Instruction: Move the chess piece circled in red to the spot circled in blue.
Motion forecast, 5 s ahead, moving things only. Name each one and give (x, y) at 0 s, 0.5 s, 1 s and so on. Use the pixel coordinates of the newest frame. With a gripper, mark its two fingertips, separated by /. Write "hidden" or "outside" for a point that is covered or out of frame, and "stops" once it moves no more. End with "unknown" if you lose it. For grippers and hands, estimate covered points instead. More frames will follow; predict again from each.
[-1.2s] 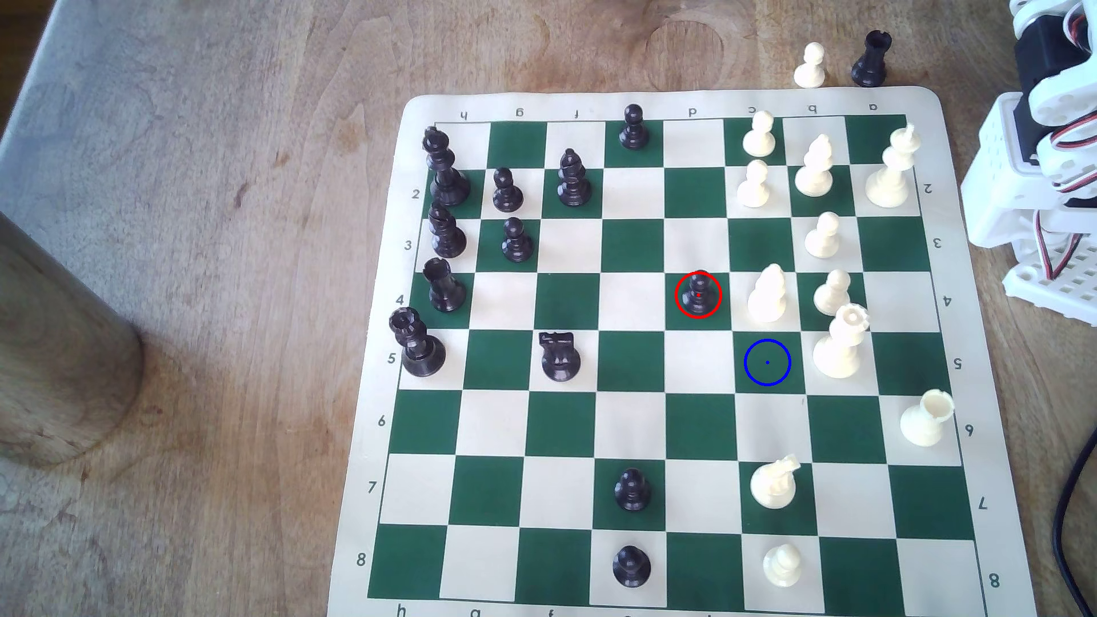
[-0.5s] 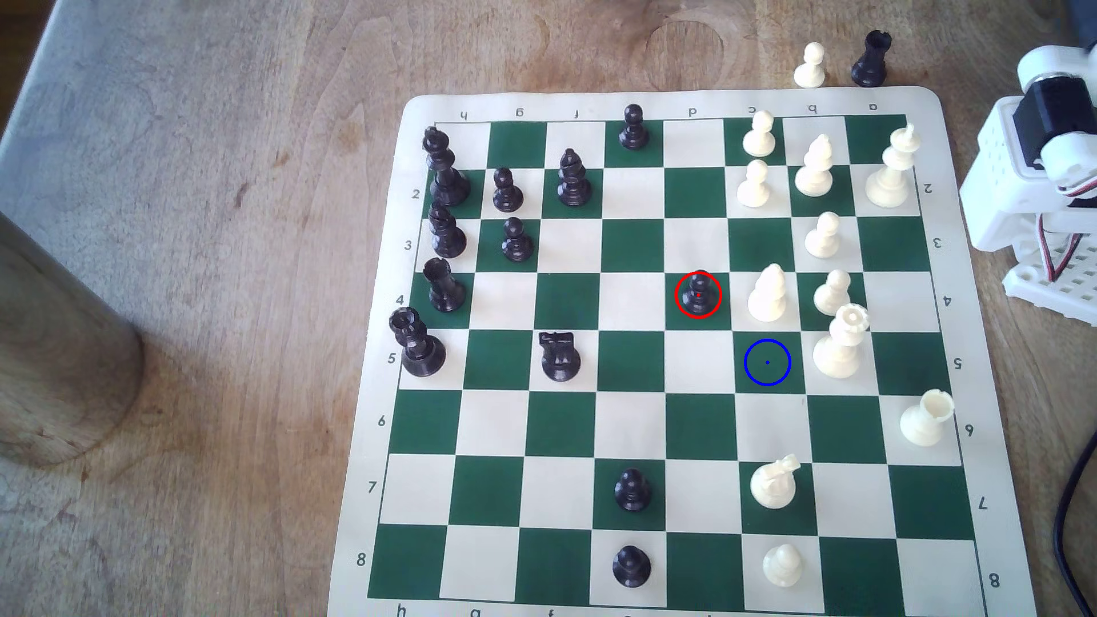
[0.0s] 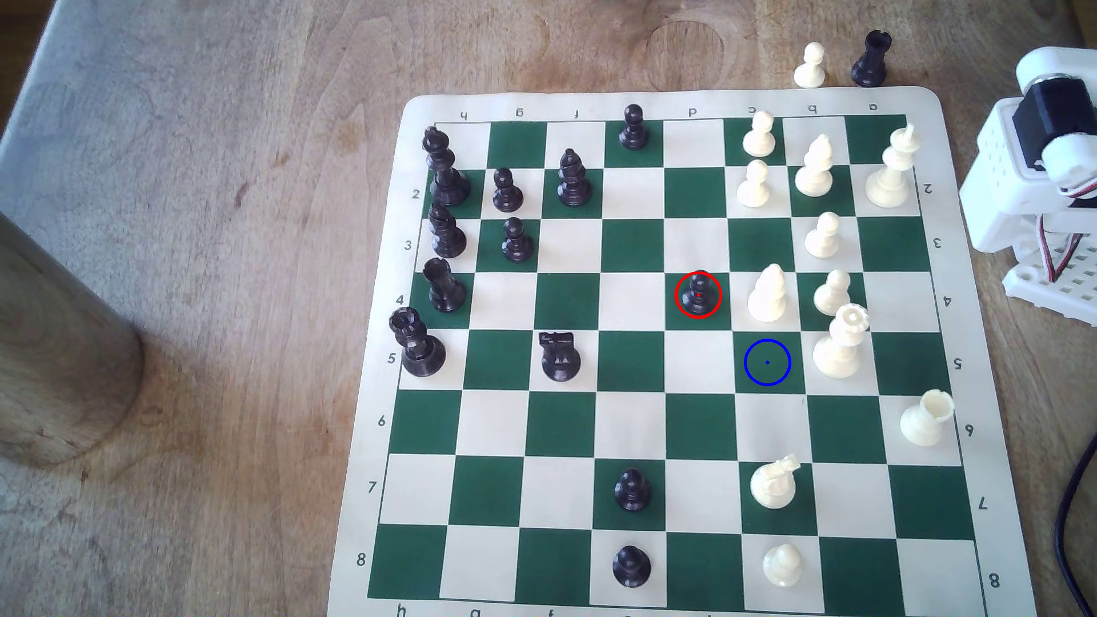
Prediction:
black pawn: (698, 293) (698, 293) (698, 293) (698, 293) (698, 293) (698, 293) (690, 287) (679, 278) (753, 337) (771, 357) (768, 358)
gripper: outside (778, 76)/(782, 93) (731, 168)/(733, 195) (709, 217)/(707, 252) (719, 269)/(720, 300) (688, 279)/(688, 309) (688, 277)/(688, 288) (665, 251)/(664, 262) (760, 327)/(763, 339) (767, 344)/(770, 355) (752, 342)/(755, 353)

